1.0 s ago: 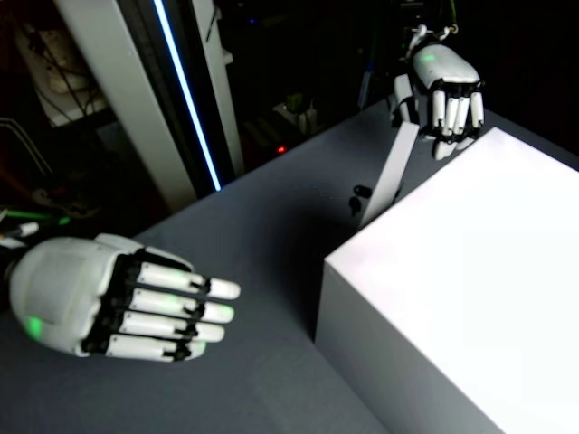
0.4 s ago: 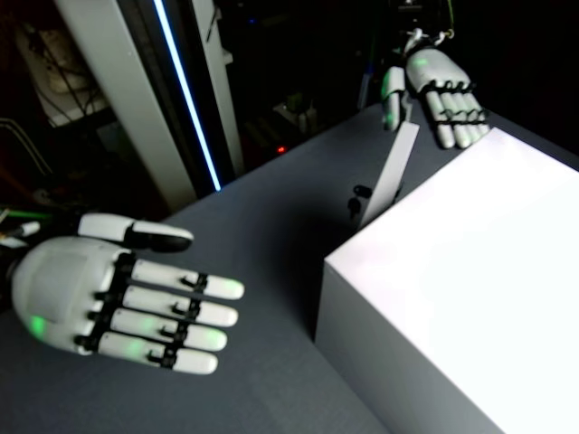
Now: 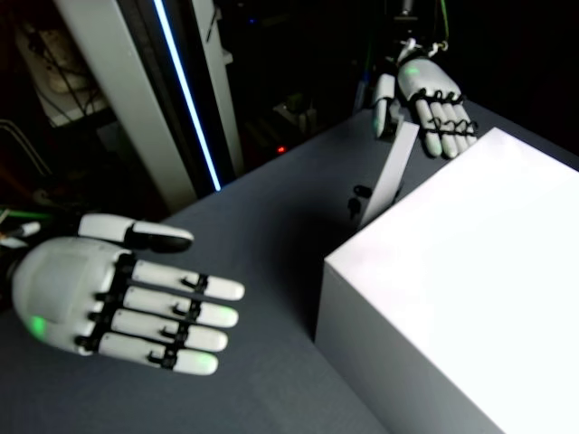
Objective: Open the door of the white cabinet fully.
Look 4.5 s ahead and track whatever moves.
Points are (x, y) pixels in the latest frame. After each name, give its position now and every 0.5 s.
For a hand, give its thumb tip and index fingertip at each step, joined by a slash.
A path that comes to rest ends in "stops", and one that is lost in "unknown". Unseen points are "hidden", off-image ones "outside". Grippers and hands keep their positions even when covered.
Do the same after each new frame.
white cabinet door: (376, 204) (376, 204) (374, 204) (364, 204) (356, 205) (338, 207) (320, 211) (295, 220) (280, 227) (277, 229)
right robot hand: (378, 137)/(435, 156) (370, 141)/(424, 160) (365, 142)/(418, 161) (354, 142)/(397, 166) (345, 144)/(382, 176) (334, 140)/(359, 184) (316, 145)/(342, 197) (294, 159)/(314, 199) (280, 165)/(290, 198) (272, 167)/(279, 196)

